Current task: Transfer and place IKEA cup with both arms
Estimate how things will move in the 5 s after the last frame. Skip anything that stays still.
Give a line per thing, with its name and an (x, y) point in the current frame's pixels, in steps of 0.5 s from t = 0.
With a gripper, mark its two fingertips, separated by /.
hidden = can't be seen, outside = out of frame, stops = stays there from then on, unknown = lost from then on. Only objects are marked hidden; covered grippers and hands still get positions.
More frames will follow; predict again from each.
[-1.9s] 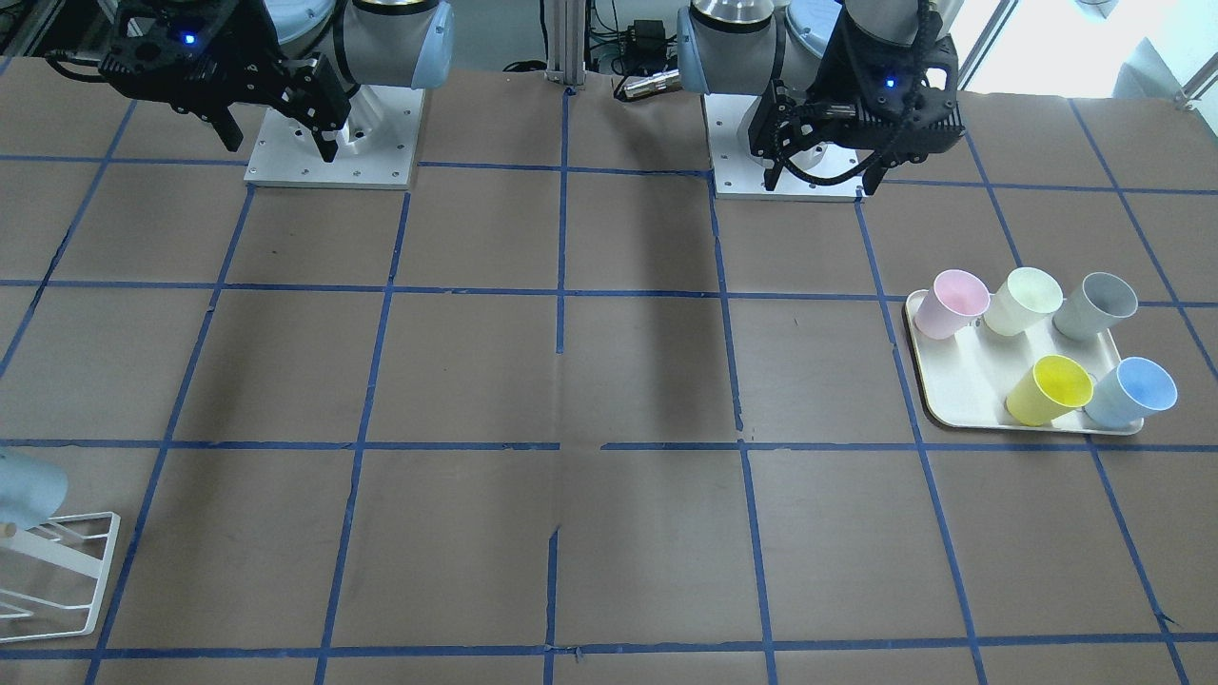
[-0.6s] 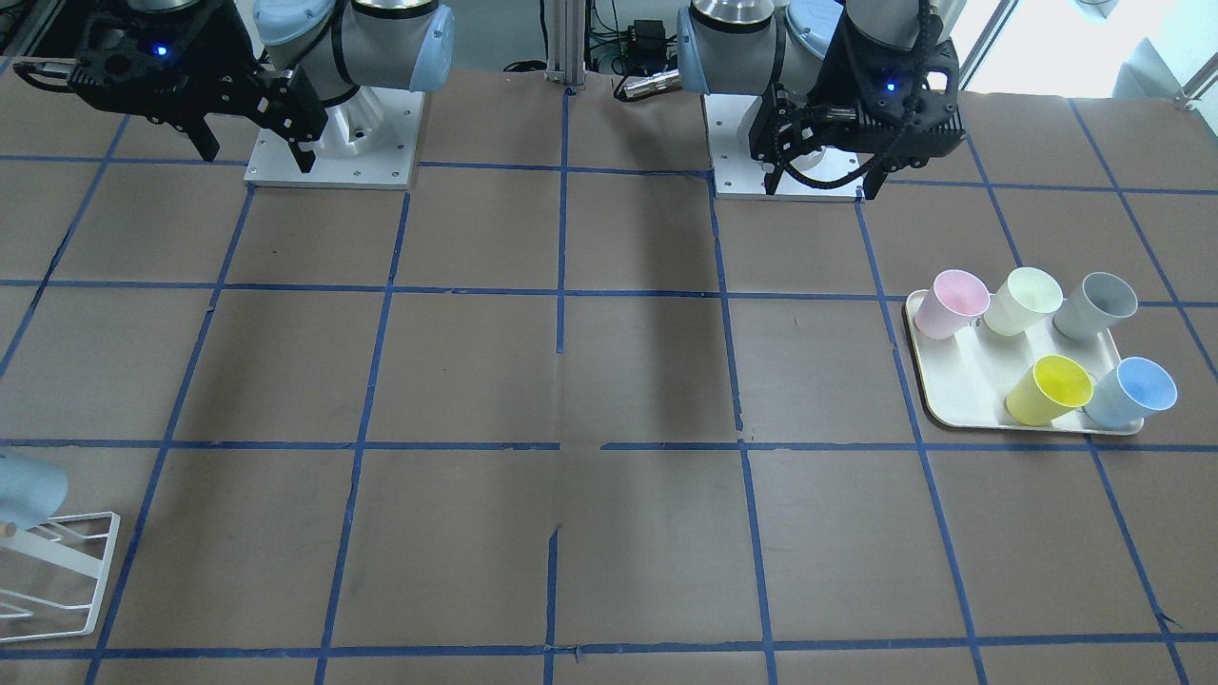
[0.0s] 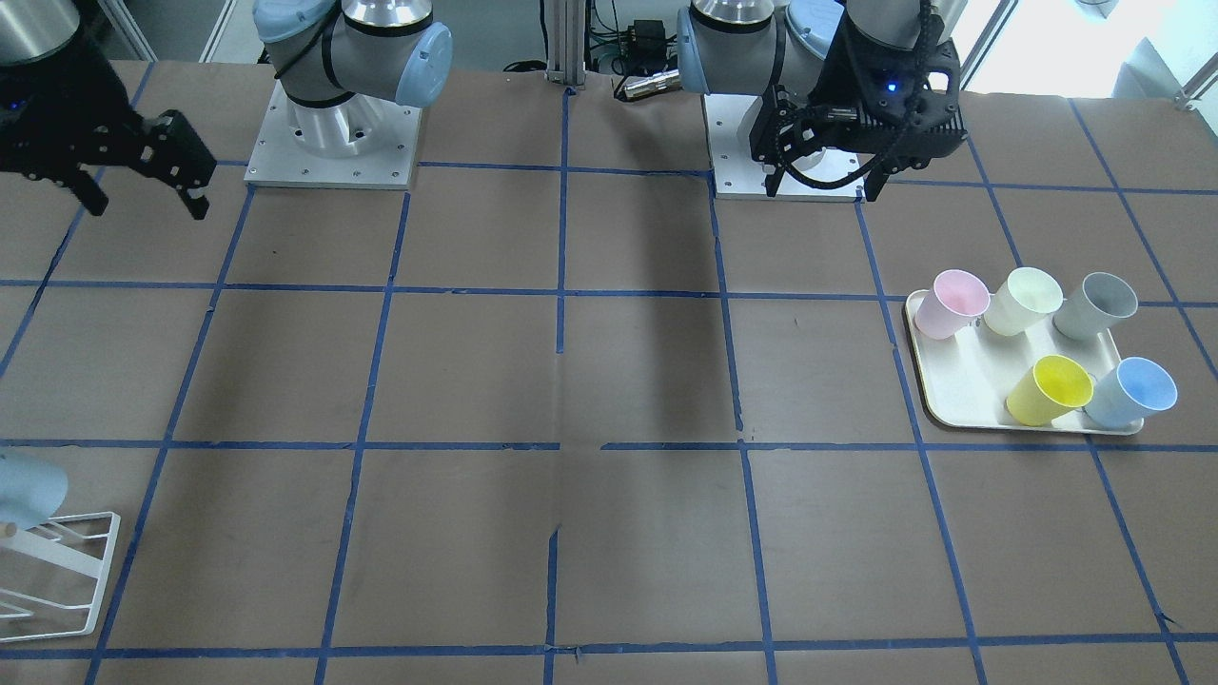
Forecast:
light blue cup: (25, 489) (25, 489) (25, 489) (25, 489) (26, 489) (28, 489) (27, 489) (23, 486) (15, 478) (6, 470) (0, 464)
robot's right gripper: (195, 218)/(102, 214) (105, 309)/(2, 316) (40, 385)/outside (33, 436)/outside (34, 450)/outside (41, 457)/outside (44, 461)/outside (41, 463)/outside (24, 467)/outside outside outside

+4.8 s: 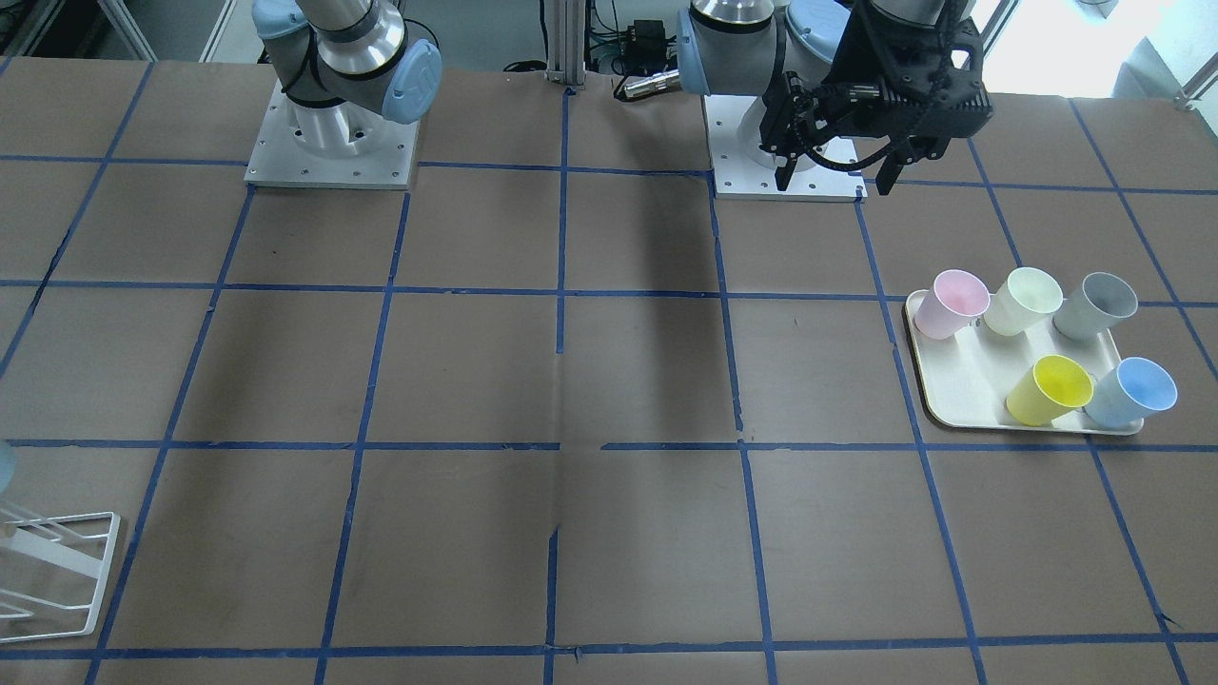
light blue cup: (0, 464) hidden hidden (442, 249) (451, 244) (518, 205) (586, 166) (611, 150) stops
robot's left gripper: (874, 190)/(783, 186) (871, 187)/(780, 182) (839, 193)/(755, 180) (783, 200)/(725, 178) (738, 217)/(705, 187) (725, 212)/(717, 180) (697, 210)/(695, 174) (675, 199)/(676, 158) (660, 193)/(671, 147) (635, 183)/(644, 137) (633, 181)/(647, 136)
robot's right gripper: outside outside (153, 307)/(77, 308) (396, 258)/(333, 257) (540, 182)/(489, 197) (573, 153)/(543, 177) (592, 135)/(577, 160) (593, 136)/(584, 159) (596, 135)/(590, 156) stops

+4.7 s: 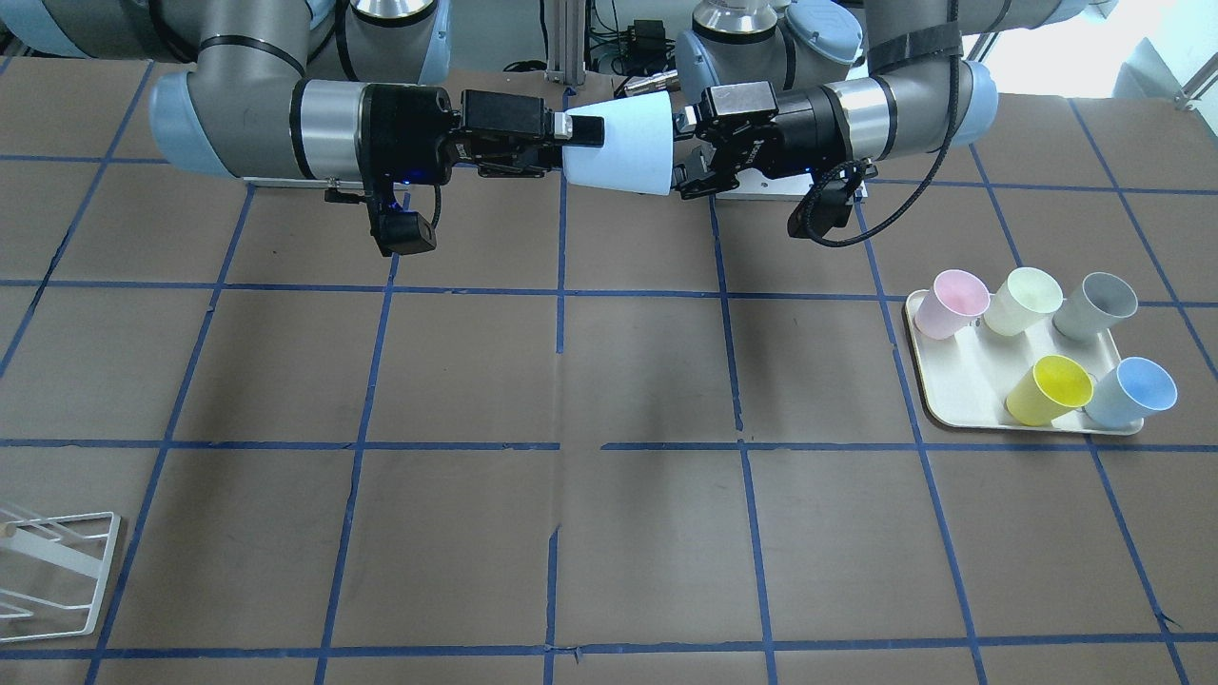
light blue cup: (619, 145) (619, 147) (619, 149) (619, 150) (620, 145) (622, 133) (629, 148) (698, 204) (775, 255) (869, 299) (941, 353)
robot's left gripper: (634, 181)/(643, 135) (631, 181)/(644, 138) (628, 179)/(639, 141) (623, 170)/(627, 151) (623, 158)/(623, 154) (622, 153)/(623, 150) (626, 160)/(626, 159) (687, 207)/(686, 205) (816, 261)/(814, 261) (924, 315)/(922, 314) (978, 363)/(975, 362)
robot's right gripper: (601, 135)/(595, 155) (601, 141)/(595, 159) (601, 142)/(595, 159) (601, 142)/(595, 159) (601, 141)/(595, 158) (579, 146)/(574, 167) (445, 218)/(464, 227) (372, 242)/(348, 236) (324, 207)/(268, 190) (354, 190)/(274, 169) (359, 190)/(277, 173)

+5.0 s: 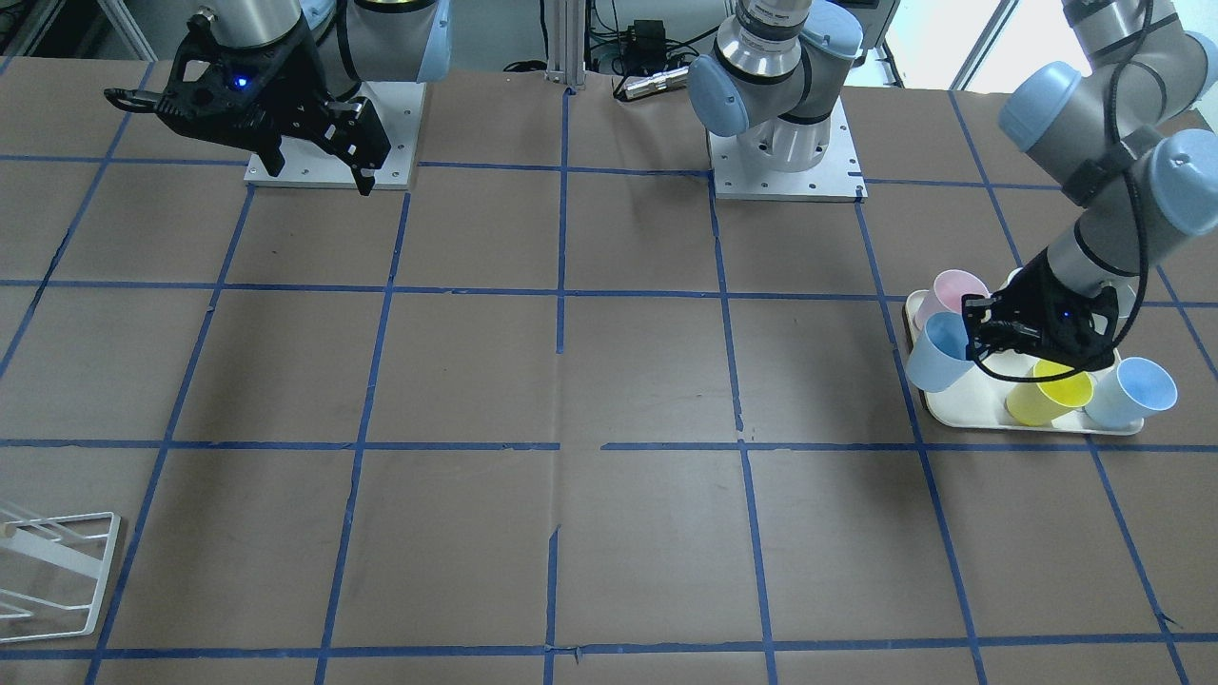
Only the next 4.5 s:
light blue cup: (940, 352) (948, 360) (957, 367) (962, 374) stops
robot's left gripper: (976, 361)/(973, 360) (989, 379)/(987, 378) (995, 380)/(993, 379) (994, 381)/(992, 380) (989, 384)/(983, 381) (1012, 391)/(972, 372) (1003, 366)/(936, 339) (921, 326)/(839, 311) (863, 264)/(771, 260) (864, 226)/(770, 222)

